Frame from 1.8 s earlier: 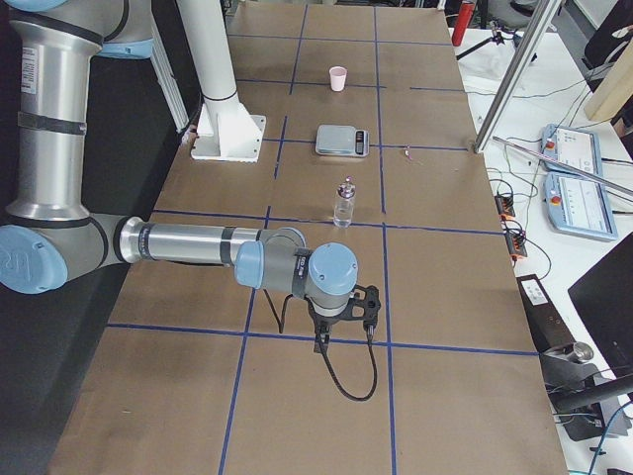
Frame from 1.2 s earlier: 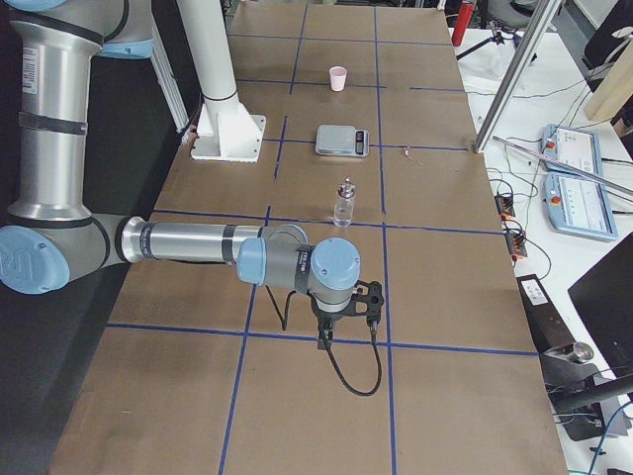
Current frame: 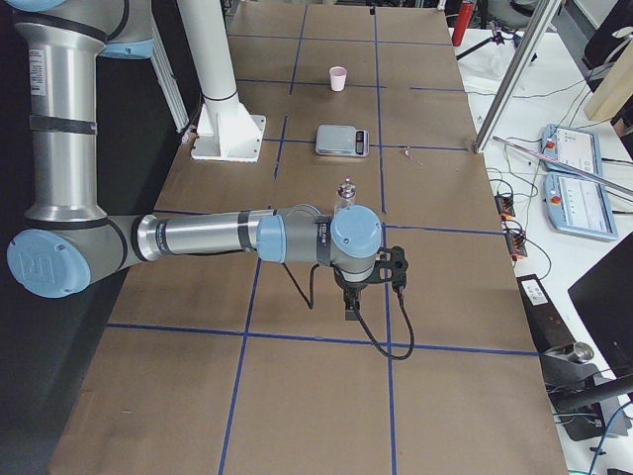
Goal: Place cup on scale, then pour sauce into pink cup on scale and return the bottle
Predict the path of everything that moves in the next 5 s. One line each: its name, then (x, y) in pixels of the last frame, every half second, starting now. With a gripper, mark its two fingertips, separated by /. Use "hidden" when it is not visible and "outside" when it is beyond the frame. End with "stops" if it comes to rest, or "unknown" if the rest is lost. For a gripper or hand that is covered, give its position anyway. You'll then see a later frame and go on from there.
pink cup: (338, 78) (338, 78) (338, 78) (338, 78) (338, 78) (339, 75) (339, 72) (339, 69) (339, 85) (339, 106) (338, 120)
robot's left gripper: (383, 9)/(376, 16) (367, 39)/(366, 46) (347, 53)/(348, 62) (343, 57)/(344, 66) (341, 64)/(342, 73) (339, 67)/(340, 75) (338, 72)/(338, 76) (339, 65)/(339, 65) (346, 74)/(346, 75) (336, 107)/(336, 107) (332, 119)/(333, 119)
robot's right gripper: (351, 274)/(351, 310) (354, 271)/(356, 306) (356, 269)/(357, 305) (357, 268)/(359, 304) (358, 268)/(360, 304) (358, 269)/(360, 304) (359, 268)/(361, 303) (360, 266)/(362, 302) (365, 263)/(366, 298) (366, 261)/(367, 296) (366, 231)/(365, 264)

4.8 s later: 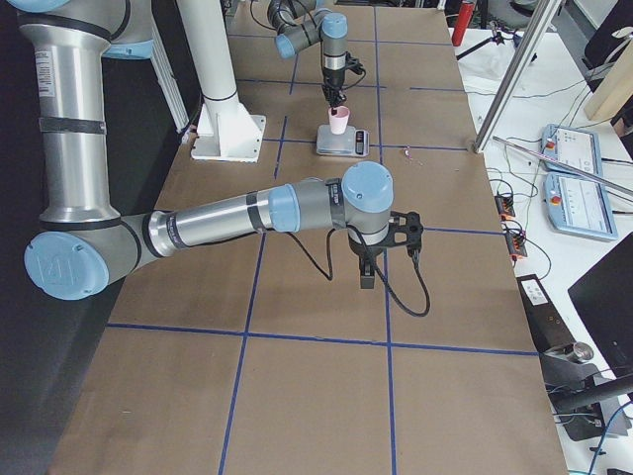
robot's left gripper: (334, 115)/(334, 115) (329, 123)/(330, 123) (327, 119)/(331, 123) (336, 93)/(346, 101) (357, 65)/(367, 71) (370, 41)/(374, 49) (380, 27)/(380, 37) stops
robot's right gripper: (367, 246)/(367, 281) (361, 203)/(358, 234) (350, 172)/(345, 201) (334, 152)/(329, 178) (318, 151)/(312, 172) (321, 163)/(317, 182) (332, 183)/(330, 201) (339, 198)/(337, 217) (340, 199)/(339, 218) stops

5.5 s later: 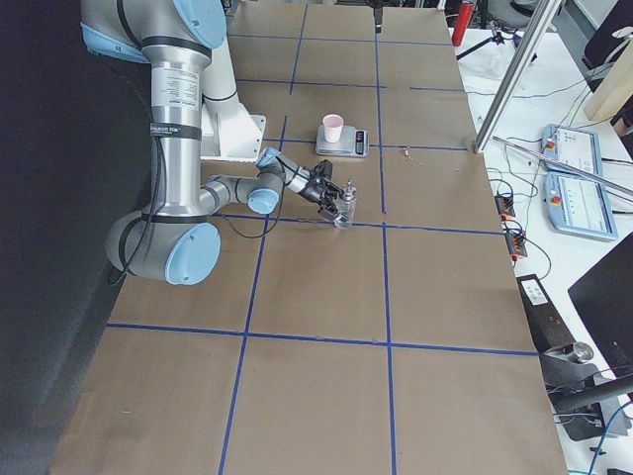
clear glass sauce bottle with metal spout: (345, 206) (348, 188) (352, 170) (355, 152) (358, 138) (354, 137) (350, 138) (350, 133) (350, 129) stops
robot's left gripper: (381, 24)/(381, 35) (381, 21)/(380, 33) (379, 13)/(373, 25) (375, 11)/(367, 22) (376, 4)/(368, 15) outside/(371, 10) outside/(371, 10) outside/(374, 10) stops
robot's right gripper: (348, 204)/(346, 220) (351, 197)/(352, 209) (351, 175)/(354, 186) (355, 156)/(360, 163) (359, 146)/(367, 144) (353, 146)/(360, 139) (351, 146)/(358, 133) (352, 140)/(358, 124) (353, 137)/(358, 120) (354, 135)/(358, 116) (350, 138)/(354, 122)

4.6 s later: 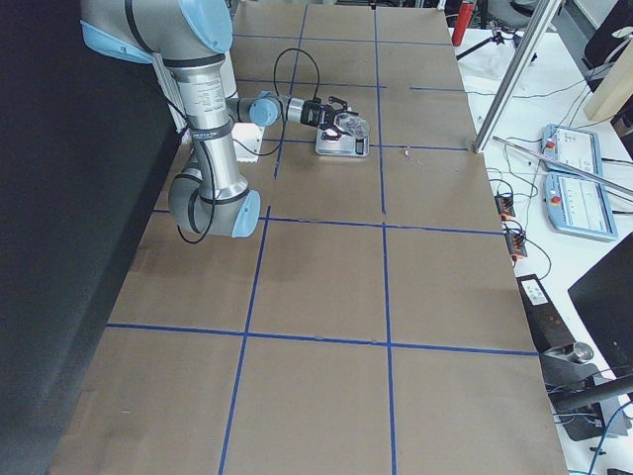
clear glass sauce bottle with metal spout: (350, 125) (346, 129) (342, 133) (345, 136) (349, 140) (353, 150) (350, 176) (348, 193) (346, 196) (344, 199) (343, 202)
robot's right gripper: (354, 135)/(358, 116) (349, 138)/(354, 123) (344, 140)/(349, 131) (342, 137)/(348, 133) (347, 137)/(352, 141) (354, 150)/(357, 161) (352, 176)/(355, 190) (348, 194)/(352, 207) (346, 196)/(351, 209) stops

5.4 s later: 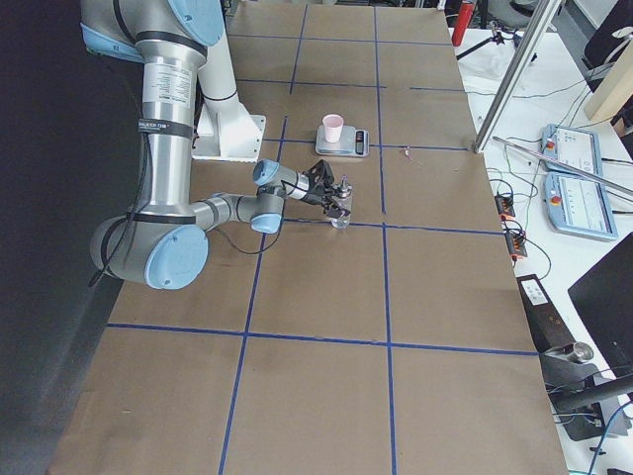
robot's left gripper: outside/(383, 1) outside/(384, 1) outside/(383, 1) outside/(382, 1) outside/(382, 1) outside/(382, 1) outside/(380, 2) outside outside stops
robot's right gripper: (343, 198)/(348, 213) (338, 195)/(346, 214) (324, 212)/(332, 231) (307, 201)/(314, 220) (281, 191)/(284, 209) (300, 173)/(301, 194) (333, 227)/(343, 254) (334, 273)/(344, 305) (339, 283)/(346, 316) (334, 287)/(340, 321) (330, 298)/(334, 332)

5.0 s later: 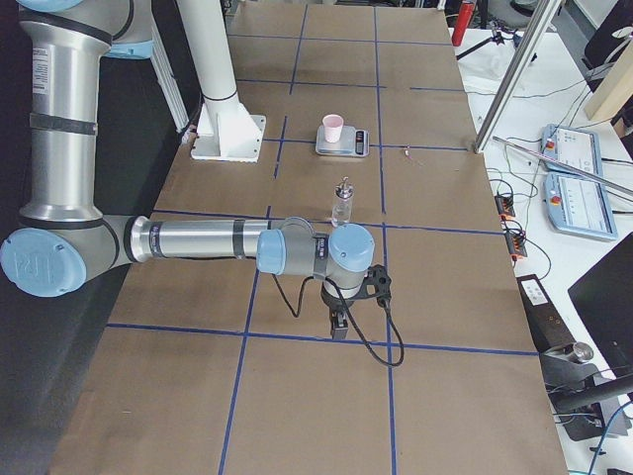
robot's right gripper: (331, 297)/(335, 331) (334, 297)/(338, 332) (341, 293)/(344, 328) (342, 293)/(345, 328) (342, 293)/(345, 328) (344, 292)/(348, 327) (344, 293)/(346, 328) (348, 292)/(345, 327) (348, 291)/(345, 326) stops

